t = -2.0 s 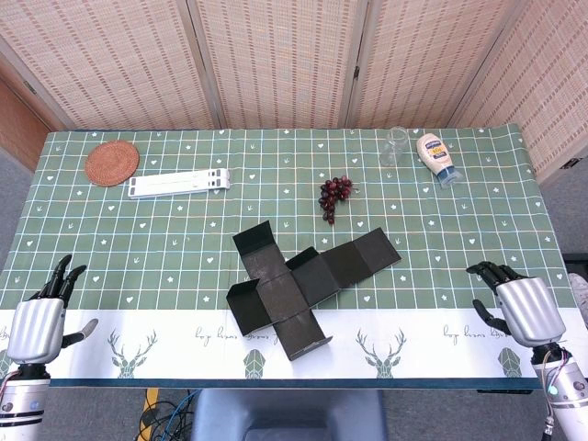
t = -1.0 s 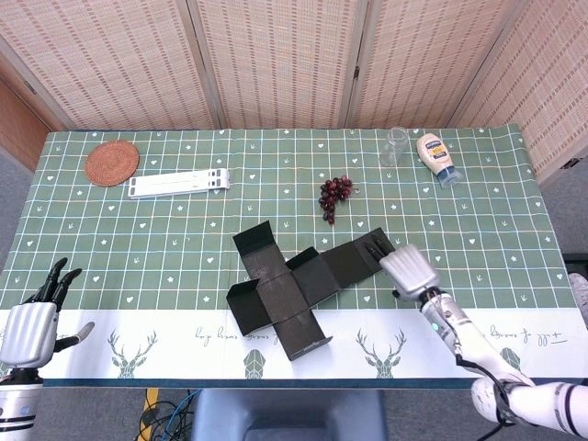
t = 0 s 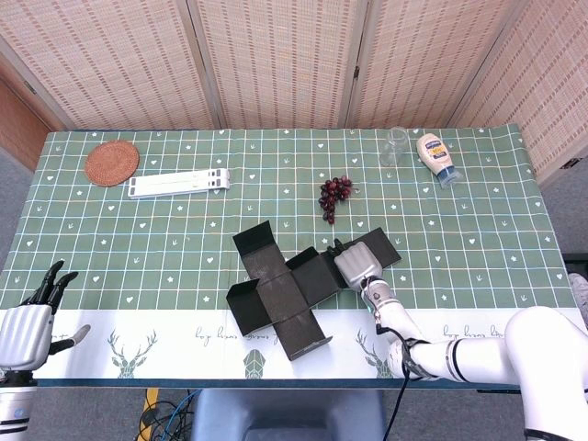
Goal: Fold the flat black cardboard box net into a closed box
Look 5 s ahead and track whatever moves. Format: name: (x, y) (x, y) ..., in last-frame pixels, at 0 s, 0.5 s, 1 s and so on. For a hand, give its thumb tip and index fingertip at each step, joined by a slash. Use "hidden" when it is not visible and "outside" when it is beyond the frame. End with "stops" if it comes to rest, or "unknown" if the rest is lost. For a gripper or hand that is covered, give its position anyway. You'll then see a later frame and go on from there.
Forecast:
black cardboard box: (301, 284) (301, 284) (300, 285) (297, 281) (294, 279) (290, 278) (282, 277) (270, 278) (262, 283) (256, 284) (251, 285)
left robot hand: (89, 326)/(77, 273) (88, 326)/(75, 273) (91, 325)/(78, 273) (114, 314)/(112, 267) (152, 309)/(160, 263) (181, 311)/(188, 256) (215, 309)/(214, 252) (226, 312)/(218, 252) (231, 314)/(222, 256) (234, 320)/(228, 263) (238, 328)/(231, 270)
right robot hand: (344, 282)/(328, 249) (338, 280)/(322, 249) (337, 280)/(322, 248) (333, 276)/(317, 243) (329, 274)/(313, 243) (324, 272)/(309, 241) (313, 269)/(296, 240) (294, 268)/(277, 240) (276, 274)/(258, 248) (263, 279)/(243, 258) (254, 285)/(233, 265)

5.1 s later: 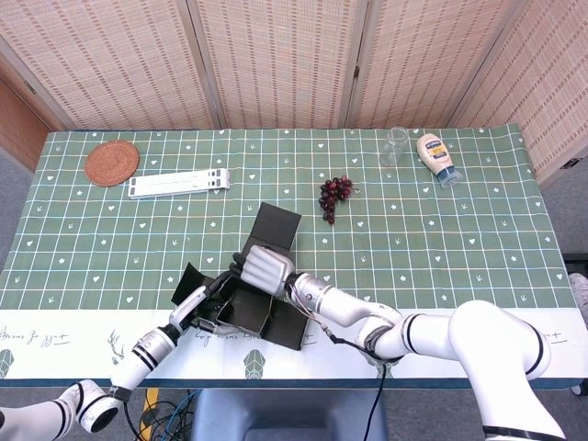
black cardboard box: (250, 286) (247, 288) (248, 292) (250, 290) (242, 281) (225, 262) (221, 251) (224, 255) (222, 262) (224, 270) (228, 278)
left robot hand: (239, 330)/(231, 272) (241, 335)/(228, 280) (241, 336)/(229, 287) (241, 334)/(228, 286) (234, 327)/(221, 278) (216, 310)/(202, 264) (207, 298)/(195, 253) (210, 302)/(200, 256) (214, 312)/(204, 264) (218, 322)/(209, 271) (223, 331)/(216, 279)
right robot hand: (253, 286)/(231, 266) (250, 289)/(226, 273) (248, 291)/(221, 273) (252, 290)/(220, 267) (271, 282)/(231, 254) (304, 276)/(265, 235) (311, 288)/(276, 244) (284, 295)/(248, 259) (266, 301)/(228, 272) (258, 310)/(221, 284) (253, 319)/(220, 297)

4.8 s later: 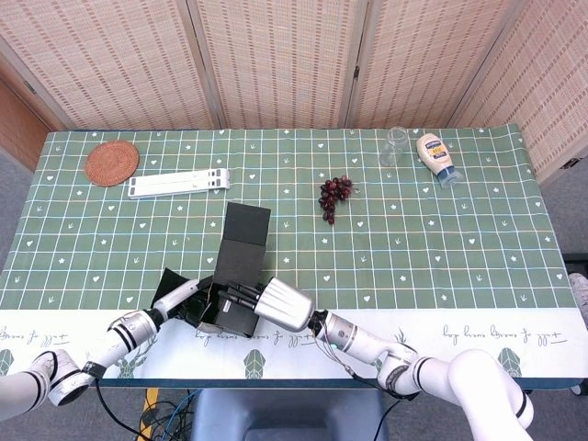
black cardboard box: (227, 277) (230, 280) (232, 281) (234, 281) (235, 281) (236, 281) (236, 280) (239, 276) (232, 265) (230, 260) (231, 257)
left robot hand: (221, 329)/(214, 277) (225, 334)/(218, 281) (226, 336)/(219, 281) (226, 338)/(221, 281) (226, 339)/(223, 281) (227, 339)/(224, 281) (227, 339)/(224, 281) (228, 334)/(226, 276) (223, 325)/(217, 266) (218, 322)/(218, 263) (214, 319)/(219, 258)
right robot hand: (254, 317)/(219, 293) (252, 322)/(221, 304) (252, 323)/(224, 308) (252, 325)/(226, 312) (252, 326)/(229, 316) (252, 327)/(233, 319) (252, 328)/(236, 319) (255, 321)/(229, 309) (271, 303)/(234, 282) (298, 303)/(264, 262) (310, 307)/(282, 253)

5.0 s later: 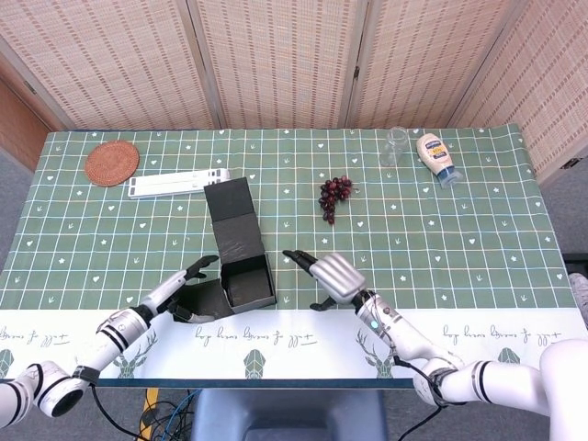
black cardboard box: (231, 257) (231, 257) (231, 257) (232, 258) (244, 243) (264, 226) (267, 225) (262, 232) (260, 235) (258, 242) (258, 248)
left robot hand: (214, 319)/(219, 257) (210, 310)/(209, 246) (205, 305)/(202, 240) (198, 302)/(192, 236) (178, 279)/(158, 211) (163, 274)/(142, 208) (169, 272)/(144, 207) (201, 291)/(191, 216) (218, 292)/(209, 219) (231, 296)/(228, 234) (237, 306)/(248, 266)
right robot hand: (311, 307)/(283, 253) (295, 310)/(282, 252) (276, 308)/(269, 251) (265, 306)/(266, 252) (273, 293)/(283, 245) (288, 282)/(307, 233) (287, 284)/(306, 235) (280, 293)/(297, 243) (276, 299)/(290, 250) (274, 304)/(283, 256) (275, 308)/(283, 261)

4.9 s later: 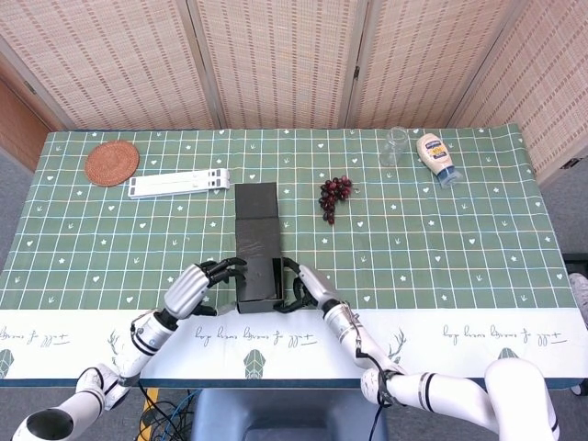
left robot hand: (236, 305)/(246, 263) (241, 310)/(254, 277) (244, 310)/(259, 282) (248, 310)/(261, 288) (249, 311)/(260, 294) (247, 311)/(257, 293) (233, 310)/(253, 271) (219, 303)/(236, 250) (214, 299)/(212, 236) (213, 307)/(203, 247) (230, 313)/(222, 256)
right robot hand: (275, 308)/(282, 260) (277, 310)/(284, 262) (281, 310)/(286, 258) (283, 310)/(289, 255) (282, 311)/(289, 255) (279, 311)/(288, 256) (279, 307)/(286, 251) (276, 308)/(282, 251) (284, 306)/(286, 245) (306, 285)/(311, 216) (320, 278)/(327, 210)

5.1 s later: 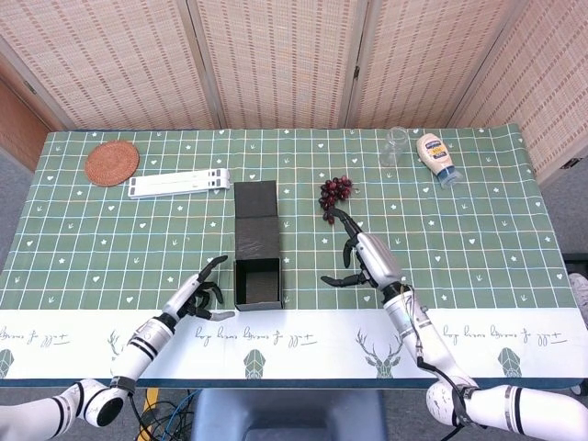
black cardboard box: (257, 246) (258, 245) (256, 240) (257, 239) (280, 254) (277, 285) (271, 287) (260, 280) (251, 276) stops
left robot hand: (234, 313)/(227, 257) (246, 308)/(233, 256) (251, 303)/(234, 252) (246, 306)/(232, 253) (259, 322)/(253, 264) (263, 317)/(255, 261) (252, 303)/(250, 252) (238, 296)/(237, 241) (229, 294)/(222, 236) (217, 294)/(204, 238) (189, 287)/(175, 230)
right robot hand: (322, 277)/(329, 210) (327, 275)/(336, 209) (331, 272)/(341, 210) (322, 266)/(333, 211) (300, 255)/(309, 202) (261, 259)/(265, 210) (251, 274)/(247, 214) (256, 283)/(240, 220) (263, 288)/(236, 229) (267, 293)/(235, 238) (270, 293)/(240, 244)

